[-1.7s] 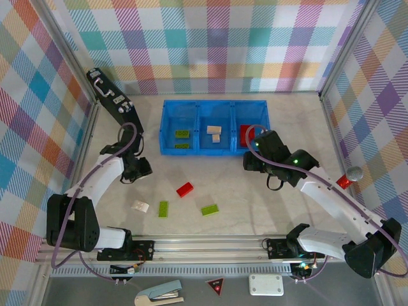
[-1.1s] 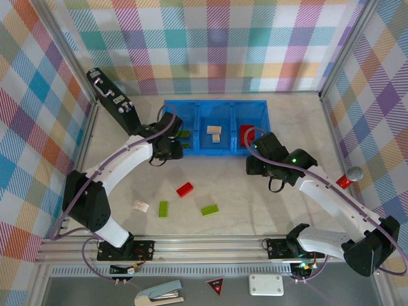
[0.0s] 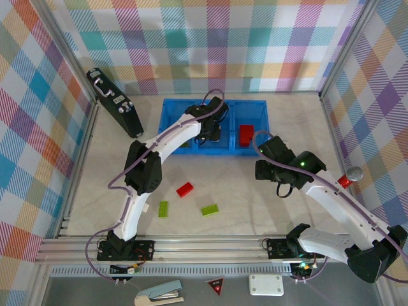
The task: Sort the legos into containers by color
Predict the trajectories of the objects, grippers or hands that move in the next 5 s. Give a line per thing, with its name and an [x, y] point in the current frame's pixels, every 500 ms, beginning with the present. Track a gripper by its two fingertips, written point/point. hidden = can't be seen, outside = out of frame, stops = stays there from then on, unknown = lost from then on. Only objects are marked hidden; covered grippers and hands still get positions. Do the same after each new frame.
robot's left gripper: [204, 135]/[211, 136] [203, 137]/[213, 138] [203, 137]/[214, 139] [194, 140]/[205, 141] [181, 161]/[192, 161] [169, 181]/[181, 181] [157, 201]/[169, 200] [156, 212]/[166, 211] [157, 213]/[166, 212] [159, 213]/[163, 212] [163, 203]/[167, 203]
robot's right gripper: [262, 170]/[282, 171] [262, 170]/[283, 170] [262, 170]/[283, 170] [257, 173]/[277, 174] [247, 177]/[266, 177] [240, 181]/[259, 180] [236, 182]/[255, 181] stops

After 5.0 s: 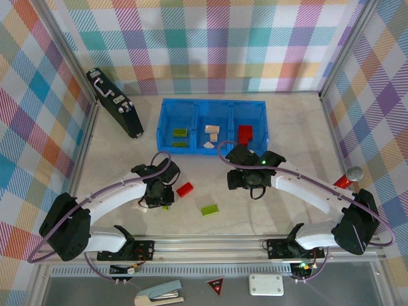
green lego brick: [166, 203] [169, 173] [172, 144] [171, 133] [168, 138] stops
robot's left gripper: [163, 204]/[166, 203] [170, 178]/[173, 177] [168, 143]/[172, 143] [167, 131]/[170, 131] [165, 134]/[169, 134] [167, 135]/[172, 136] [164, 140]/[170, 140] [144, 146]/[150, 146] [132, 153]/[137, 151] stops
robot's right gripper: [234, 182]/[252, 181] [236, 180]/[255, 178] [239, 178]/[258, 177] [241, 177]/[260, 177] [241, 177]/[260, 177] [241, 177]/[260, 177] [233, 180]/[252, 179] [204, 183]/[222, 179] [179, 188]/[195, 180] [179, 195]/[195, 186] [179, 196]/[193, 188]

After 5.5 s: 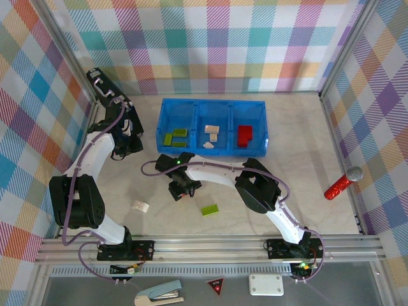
red lego brick: [186, 191] [205, 184] [224, 177] [243, 171] [246, 146] [245, 144] [242, 147] stops
robot's left gripper: [133, 150]/[139, 149] [133, 151]/[139, 149] [134, 151]/[139, 149] [134, 151]/[140, 149] [134, 151]/[140, 149] [134, 151]/[140, 149] [135, 151]/[140, 149] [137, 154]/[143, 152] [136, 167]/[143, 165] [131, 192]/[139, 187] [131, 208]/[142, 200]
robot's right gripper: [180, 196]/[192, 188] [197, 189]/[211, 183] [225, 183]/[239, 180] [236, 171]/[251, 170] [240, 147]/[255, 147] [241, 145]/[256, 146] [240, 146]/[256, 147] [240, 142]/[256, 144] [239, 146]/[255, 147] [236, 147]/[252, 147] [234, 146]/[249, 147]

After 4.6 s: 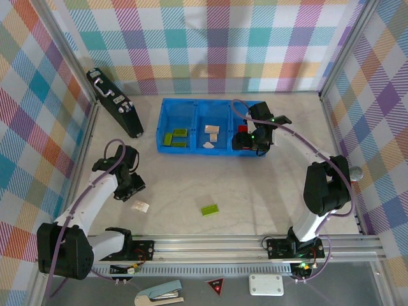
cream lego brick: [140, 206] [140, 206] [140, 206] [139, 206] [140, 196] [142, 181] [144, 165] [156, 147] [171, 136] [187, 134] [203, 132]
robot's left gripper: [130, 195]/[139, 190] [131, 209]/[142, 201] [135, 210]/[145, 202] [136, 210]/[144, 204] [138, 207]/[144, 203] [139, 191]/[143, 189] [143, 168]/[147, 167] [156, 146]/[159, 145] [171, 134]/[175, 134] [192, 123]/[196, 123] [203, 133]/[207, 133]
robot's right gripper: [236, 147]/[251, 148] [234, 146]/[249, 147] [233, 148]/[248, 148] [234, 147]/[248, 148] [234, 147]/[249, 148] [236, 148]/[251, 149] [242, 153]/[258, 153] [250, 153]/[267, 155] [253, 155]/[271, 157] [259, 157]/[277, 158] [262, 161]/[280, 163]

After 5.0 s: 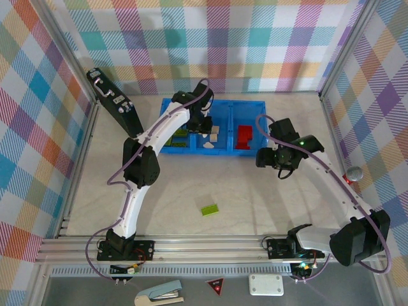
cream lego brick: [203, 132] [205, 134] [207, 136] stops
green lego brick: [210, 210] [210, 210] [210, 210] [210, 210] [210, 210] [210, 210] [210, 210] [209, 210] [208, 210] [204, 203] [190, 184]
robot's left gripper: [203, 133]/[207, 133] [204, 139]/[210, 140] [204, 140]/[211, 140] [203, 145]/[209, 146] [204, 169]/[211, 172] [207, 194]/[214, 201] [210, 202]/[219, 212] [207, 208]/[215, 216] [207, 208]/[212, 214] [203, 203]/[208, 207] [188, 183]/[194, 186]

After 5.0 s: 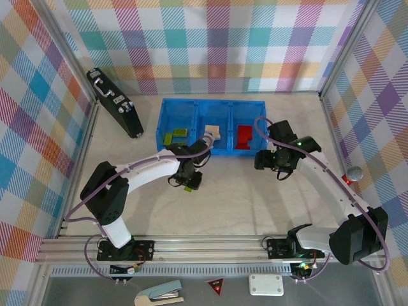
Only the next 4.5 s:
green lego brick: [190, 184] [177, 158] [177, 136] [179, 137] [182, 138] stops
robot's left gripper: [188, 183]/[194, 185] [173, 159]/[180, 159] [173, 136]/[179, 136] [178, 137]/[185, 136] [177, 138]/[185, 136] [166, 127]/[177, 125] [131, 143]/[155, 139] [113, 157]/[136, 151] [121, 155]/[142, 150] [130, 151]/[151, 149]
robot's right gripper: [260, 164]/[278, 166] [260, 165]/[279, 166] [261, 165]/[279, 167] [261, 166]/[279, 168] [261, 166]/[280, 168] [259, 162]/[283, 163] [268, 160]/[293, 162] [279, 158]/[303, 162] [276, 147]/[298, 150] [272, 146]/[293, 147]

